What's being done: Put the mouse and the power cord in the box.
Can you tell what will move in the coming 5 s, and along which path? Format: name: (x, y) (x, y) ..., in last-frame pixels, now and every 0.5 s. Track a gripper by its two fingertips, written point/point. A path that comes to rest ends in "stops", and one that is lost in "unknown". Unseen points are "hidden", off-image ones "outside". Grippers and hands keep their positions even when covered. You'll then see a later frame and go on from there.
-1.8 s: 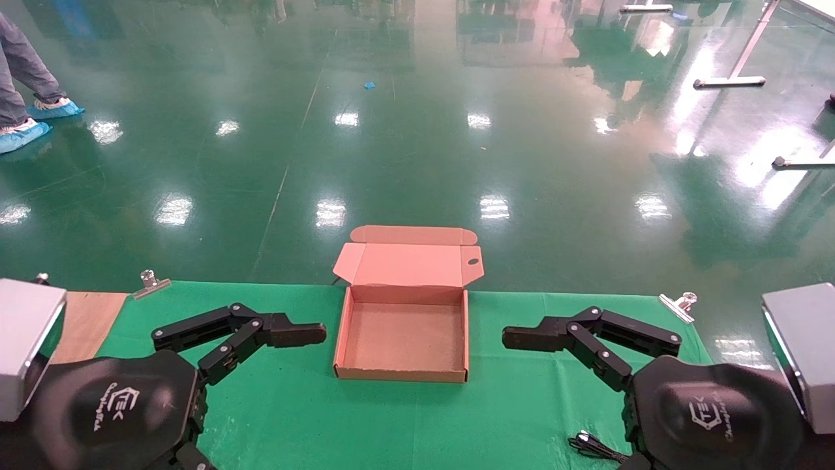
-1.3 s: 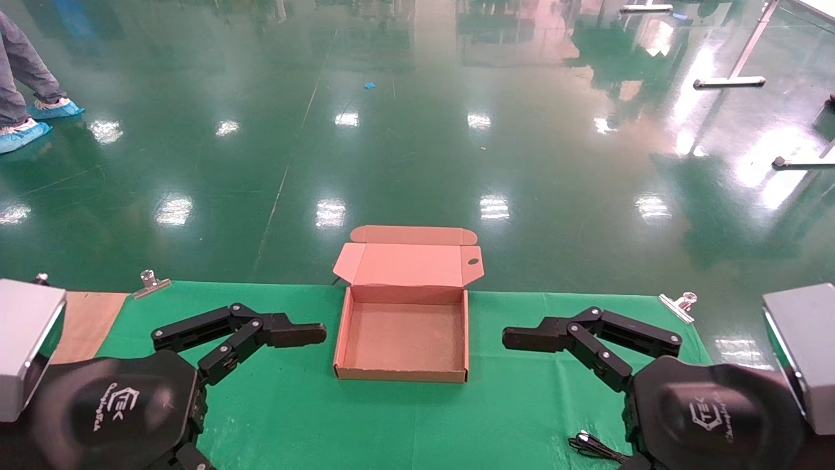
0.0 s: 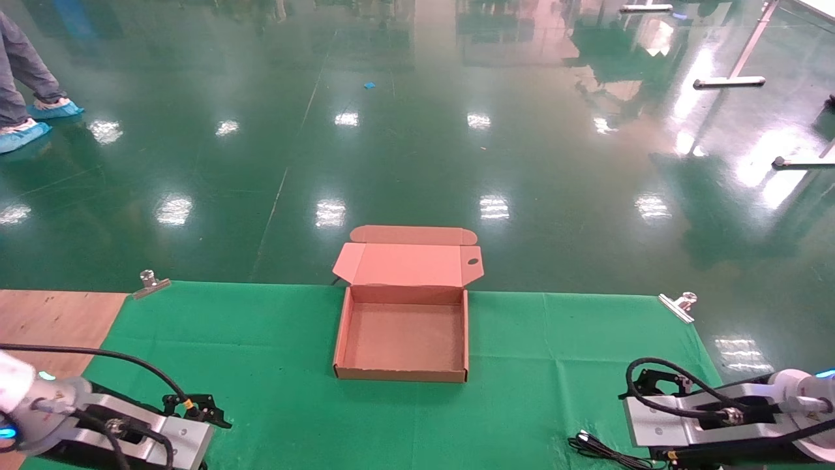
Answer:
black wired mouse: (618, 462) (618, 462) (618, 462) (618, 462) (618, 462) (618, 462) (618, 462) (625, 460) (628, 409) (559, 340) (472, 270)
black bundled power cord: hidden hidden (176, 465) (176, 465) (176, 465) (180, 461) (185, 456) (187, 464) (205, 420) (250, 323) (302, 215)
robot's left gripper: outside/(224, 434) outside/(192, 426) outside/(186, 429) (147, 464)/(179, 413) (146, 465)/(177, 416) (149, 462)/(175, 423) (155, 459)/(167, 442) (160, 465)/(168, 454) (182, 427)/(188, 416) (242, 317)/(246, 307) (293, 216)/(296, 207)
robot's right gripper: outside/(623, 424) outside/(616, 429) outside/(612, 434) outside/(611, 438) outside/(611, 437) outside/(613, 443) outside/(612, 461) (610, 461)/(608, 455) (601, 387)/(600, 382) (550, 293)/(550, 289) (465, 221)/(465, 216)

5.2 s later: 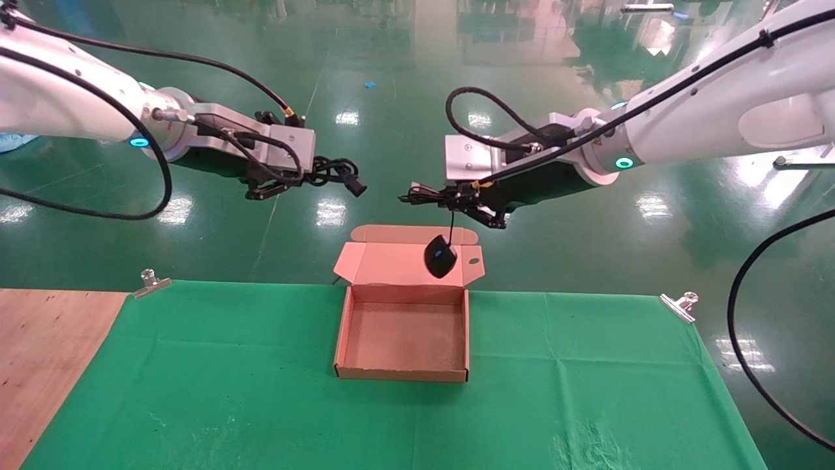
black wired mouse: (437, 242) (445, 247) (464, 253) (500, 258) (513, 267) (525, 277) (509, 281) (445, 275) (414, 289) (393, 308) (381, 320)
black bundled power cord: (322, 172) (361, 218) (391, 257) (411, 287) (419, 313) (425, 332) (428, 337) stops
robot's left gripper: (300, 193)/(302, 183) (321, 208)/(323, 198) (383, 246)/(385, 237) (405, 287)/(407, 279) (410, 319)/(412, 311) (415, 332)/(417, 322) (414, 335)/(417, 313) (396, 330)/(394, 284) (318, 321)/(306, 260) (279, 331)/(265, 272) (278, 332)/(264, 273)
robot's right gripper: (451, 217)/(451, 212) (450, 220)/(449, 215) (479, 223)/(479, 218) (517, 227)/(517, 222) (533, 236)/(533, 231) (532, 243)/(533, 238) (516, 242)/(516, 237) (447, 241)/(447, 236) (383, 256)/(383, 251) (371, 290)/(371, 286) (411, 319)/(411, 315)

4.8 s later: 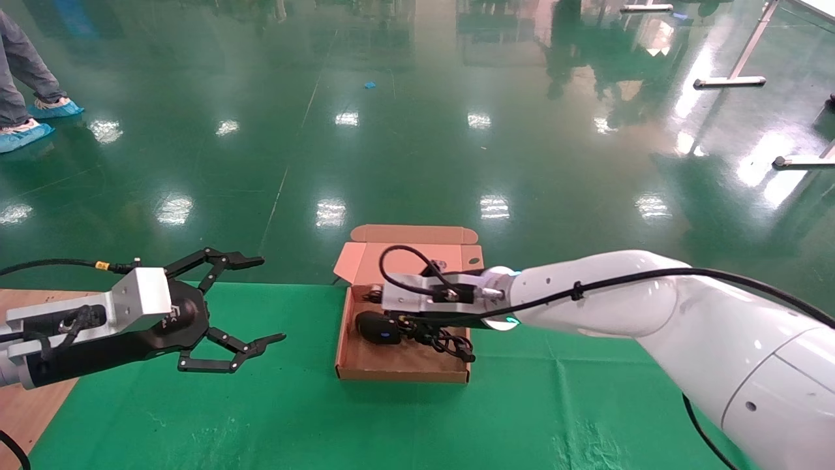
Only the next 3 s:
robot's left gripper: (278, 332)/(264, 273) (278, 332)/(263, 272) (278, 332)/(264, 273) (292, 335)/(277, 273) (307, 344)/(293, 276) (312, 369)/(301, 288) (310, 427)/(308, 323)
robot's right gripper: (398, 311)/(398, 307) (416, 325)/(416, 320) (416, 328)/(416, 314) (407, 358)/(412, 323) (393, 389)/(410, 338) (406, 395)/(427, 334) (458, 427)/(471, 341)

